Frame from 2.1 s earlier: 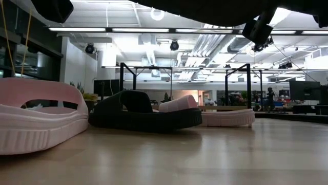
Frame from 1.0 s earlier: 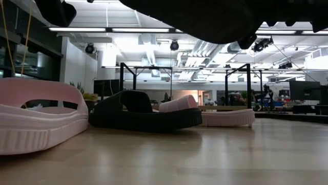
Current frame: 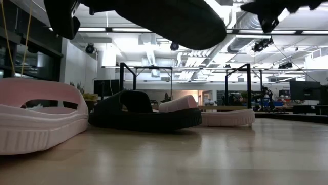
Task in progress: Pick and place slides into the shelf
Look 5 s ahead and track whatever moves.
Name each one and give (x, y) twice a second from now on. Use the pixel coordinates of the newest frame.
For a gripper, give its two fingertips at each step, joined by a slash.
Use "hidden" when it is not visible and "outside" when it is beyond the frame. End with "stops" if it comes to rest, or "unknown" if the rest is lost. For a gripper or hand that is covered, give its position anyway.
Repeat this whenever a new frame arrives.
black slide sandal: (169, 14) (167, 16) (163, 24) (161, 28) (161, 28) (161, 28) (162, 30) (163, 36) (165, 41) stops
robot's left gripper: outside outside (151, 6)/(150, 10) stops
robot's right gripper: outside/(241, 7) outside outside (189, 7)/(192, 4) (179, 16)/(182, 14) (173, 18)/(176, 16) (172, 18)/(175, 17) (176, 38)/(178, 35) (183, 44)/(185, 42) (187, 52)/(190, 49) (186, 58)/(189, 56)

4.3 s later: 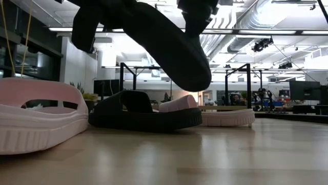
black slide sandal: (166, 44) (166, 44) (165, 44) (165, 43) (175, 31) (186, 18) (196, 6) (218, 27) (213, 52) (215, 60) (218, 64)
robot's left gripper: (151, 7)/(150, 11) (150, 8)/(149, 12) (151, 7)/(150, 11) (151, 6)/(150, 10) outside outside outside outside (130, 4)/outside stops
robot's right gripper: (189, 49)/(191, 47) (186, 56)/(190, 53) (187, 58)/(187, 57) (186, 51)/(186, 51) (193, 39)/(193, 39) (180, 17)/(180, 17) (195, 5)/(195, 5) (210, 34)/(210, 34) (206, 52)/(206, 52) (208, 60)/(208, 60) (214, 64)/(214, 64)

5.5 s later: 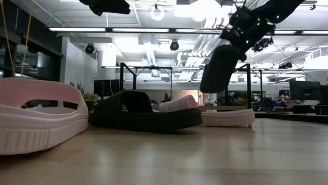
black slide sandal: (219, 69) (217, 83) (221, 87) (222, 92) (222, 96) (222, 98) (222, 98) (224, 98) (226, 98) (228, 98) (229, 98)
wooden shelf with black metal frame: (190, 95) (191, 95) (194, 94) (194, 94) (195, 94) (195, 94) (195, 94) (195, 94) stops
robot's right gripper: (215, 70)/(215, 70) (211, 81)/(211, 81) (217, 84)/(217, 84) (219, 86)/(219, 85) (218, 86)/(217, 84) (207, 80)/(207, 78) (201, 87)/(201, 86) (204, 92)/(204, 90) (202, 92)/(202, 91) (215, 97)/(215, 95) (210, 98)/(210, 97)

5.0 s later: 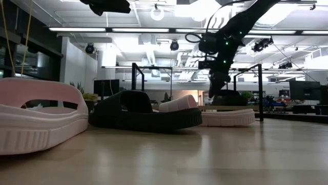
robot's left gripper: (131, 3)/outside (131, 3)/outside (131, 3)/outside (129, 6)/(128, 3) (122, 20)/(121, 18) (116, 16)/(115, 13) (116, 15)/(116, 10) (113, 15)/(112, 9) (108, 24)/(106, 20) outside outside
robot's right gripper: (210, 98)/(210, 97) (222, 101)/(222, 100) (216, 100)/(215, 99) (199, 93)/(197, 93) (182, 75)/(181, 77) (178, 59)/(175, 61) (170, 49)/(168, 50) (168, 44)/(167, 43) (166, 45)/(165, 43) (158, 53)/(157, 50) (148, 71)/(145, 65)

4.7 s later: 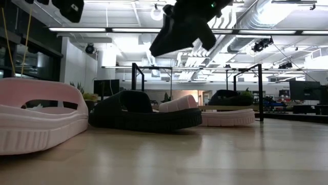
black slide sandal: (145, 113) (145, 113) (145, 113) (145, 113) (145, 113) (145, 113) (143, 110) (142, 106) (140, 101) (139, 84) (147, 73)
robot's right gripper: (153, 55)/(151, 51) (146, 79)/(143, 72) (138, 82)/(135, 74) (136, 102)/(133, 93) (131, 100)/(129, 91) (127, 107)/(126, 98) (124, 101)/(124, 98) (124, 99)/(124, 99) (123, 92)/(123, 92) (124, 75)/(124, 75) (136, 66)/(136, 66)

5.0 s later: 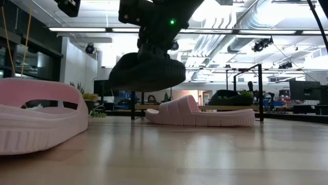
black slide sandal: (147, 73) (161, 62) (177, 53) (194, 56) (195, 63) (194, 73) (199, 80) (202, 84) (203, 88) (204, 93) (206, 95)
robot's right gripper: (136, 66)/(136, 66) (144, 66)/(144, 66) (169, 51)/(169, 51) (187, 53)/(187, 53) (191, 60)/(191, 60) (189, 68)/(189, 68) (198, 76)/(198, 76) (200, 80)/(200, 80) (203, 82)/(203, 82) (202, 88)/(202, 88) (204, 92)/(204, 92)

